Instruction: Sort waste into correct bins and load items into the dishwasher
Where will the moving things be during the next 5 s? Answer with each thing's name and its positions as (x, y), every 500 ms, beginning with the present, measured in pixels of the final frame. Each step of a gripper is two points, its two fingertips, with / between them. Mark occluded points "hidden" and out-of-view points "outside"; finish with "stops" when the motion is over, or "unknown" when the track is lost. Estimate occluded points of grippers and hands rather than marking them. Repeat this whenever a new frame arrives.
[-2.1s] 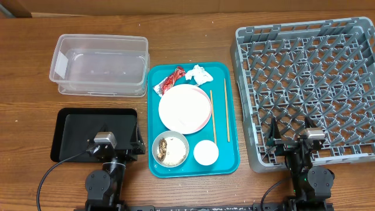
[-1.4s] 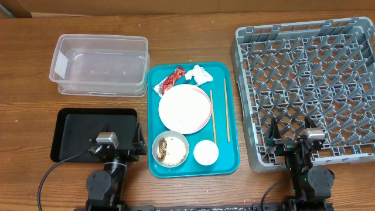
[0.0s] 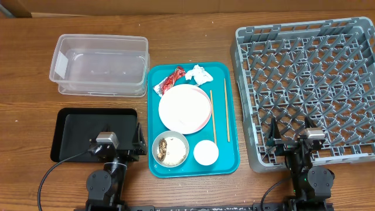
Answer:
robot's left gripper: (110, 124)/(139, 124) (110, 124)/(139, 124) (110, 124)/(139, 124) (110, 124)/(139, 124) (110, 124)/(139, 124) (110, 124)/(139, 124) (131, 119)/(157, 131) (123, 118)/(154, 134) (149, 106)/(172, 122) (184, 143)/(206, 156) (184, 144)/(205, 152)
robot's right gripper: (273, 118)/(304, 117) (273, 118)/(304, 117) (273, 118)/(304, 117) (273, 118)/(304, 117) (273, 118)/(304, 117) (273, 118)/(304, 117) (257, 125)/(281, 117) (265, 124)/(289, 113) (252, 108)/(274, 114) (251, 98)/(271, 103) (251, 104)/(272, 106)

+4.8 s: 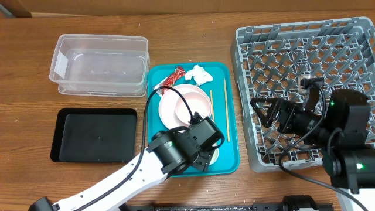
white cup: (206, 152) (206, 152) (206, 152) (205, 148) (196, 125) (188, 117) (187, 116) (190, 117) (193, 121) (214, 118) (265, 114)
wooden chopstick: (213, 119) (213, 119) (213, 119) (217, 122) (223, 122) stops
robot's left gripper: (186, 146)/(206, 154) (186, 142)/(208, 150) (191, 143)/(205, 148) (196, 144)/(196, 144) (186, 122)/(186, 122) (169, 109)/(169, 109) (174, 115)/(174, 115) (176, 115)/(176, 115) (180, 118)/(180, 118) (184, 119)/(182, 123) (178, 113)/(185, 119)
robot's right gripper: (252, 102)/(272, 105) (251, 105)/(272, 107) (251, 109)/(271, 112) (251, 111)/(271, 114) (251, 111)/(270, 113) (239, 132)/(242, 111) (208, 141)/(208, 121) (202, 127)/(207, 111) (208, 133)/(209, 111) (204, 136)/(204, 120) (277, 121)/(292, 128)

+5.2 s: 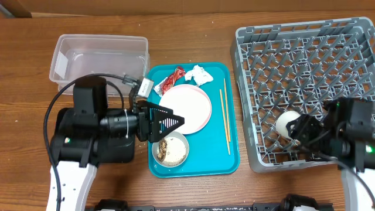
white cup: (289, 124) (276, 127) (266, 130) hidden hidden hidden hidden hidden hidden hidden hidden
small grey bowl: (171, 149) (171, 149) (171, 149) (171, 149) (171, 149) (170, 149) (170, 145) (163, 134) (124, 128) (115, 128) (96, 127)
brown food scrap: (162, 149) (162, 149) (162, 149) (162, 149) (162, 149) (162, 150) (161, 147) (155, 137) (122, 134) (112, 135) (92, 134)
white rice: (173, 151) (173, 151) (173, 151) (173, 151) (173, 151) (172, 151) (172, 147) (165, 135) (126, 127) (112, 129) (95, 129)
robot's left gripper: (173, 113)/(183, 120) (156, 121)/(173, 127) (147, 128)/(166, 131) (143, 144)/(160, 143) (151, 145)/(159, 144) (151, 146)/(157, 145) (155, 151)/(155, 151) (145, 139)/(145, 139) (121, 142)/(121, 142) (119, 140)/(119, 140) (111, 141)/(111, 141)
robot's right gripper: (288, 126)/(303, 137) (272, 127)/(292, 136) (263, 111)/(287, 119) (231, 118)/(252, 115) (227, 125)/(248, 122) stops

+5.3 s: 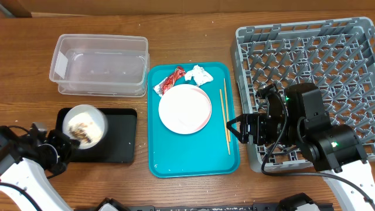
small grey bowl: (85, 127) (84, 137) (91, 146) (83, 137) (89, 127) (141, 128) (185, 138) (181, 148) (180, 149) (179, 147) (178, 144)
brown food scrap: (80, 133) (79, 147) hidden hidden (94, 131) (144, 132) (188, 141) (182, 151) (181, 152) hidden hidden
white rice: (84, 128) (86, 138) (94, 148) (86, 139) (92, 130) (143, 131) (187, 141) (182, 150) (181, 151) (180, 150) (179, 148)
robot's left gripper: (79, 142)/(79, 142) (70, 152)/(70, 151) (75, 154)/(75, 154) (65, 145)/(65, 145) (65, 133)/(65, 133) (141, 115)/(141, 115) (168, 137)/(168, 137) (159, 142)/(175, 146) (197, 140)/(207, 147) (195, 143)/(205, 148) (194, 151)/(197, 152)

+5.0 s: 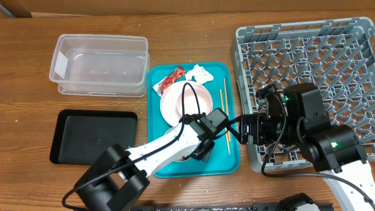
small grey bowl: (178, 144) hidden (121, 138) (115, 130) (110, 123) (107, 122) (127, 126) (163, 134) hidden (165, 139) (165, 139)
brown food scrap: hidden hidden (120, 151) (113, 149) (109, 150) (109, 155) (108, 157) (108, 157) (108, 157) (108, 157) hidden
white rice: (179, 148) hidden (121, 144) (114, 147) (112, 146) (113, 143) (111, 142) stops
robot's left gripper: (194, 151)/(197, 152) (185, 154)/(185, 154) (140, 132)/(140, 132) (120, 126)/(120, 126) (112, 124)/(112, 124) (107, 124)/(107, 124) (130, 122)/(130, 122) (180, 141)/(180, 141) (178, 144)/(181, 145) (176, 101)/(198, 109) (161, 69)/(182, 75)
robot's right gripper: (227, 126)/(251, 122) (227, 126)/(251, 122) (227, 126)/(251, 122) (227, 127)/(251, 123) (227, 129)/(252, 126) (227, 129)/(252, 125) (227, 128)/(251, 124) (225, 115)/(249, 115) stops

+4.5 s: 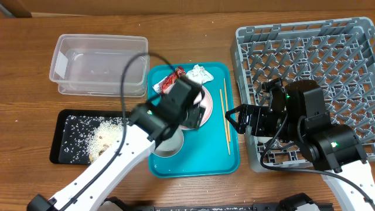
red wrapper: (169, 81) hidden hidden hidden hidden (116, 72) (118, 72) (118, 72) hidden (117, 72) (117, 72)
crumpled white napkin: (199, 75) (199, 75) (199, 75) (199, 75) (199, 75) hidden (202, 77) (169, 54) (130, 75) stops
robot's left gripper: (176, 101)/(198, 109) (161, 69)/(182, 75) (172, 73)/(180, 77) (169, 63)/(169, 63) (117, 54)/(134, 54) (196, 59)/(213, 71) (200, 78)/(200, 78) (146, 43)/(146, 43) (107, 60)/(136, 59) (99, 80)/(136, 82) (94, 83)/(134, 87)

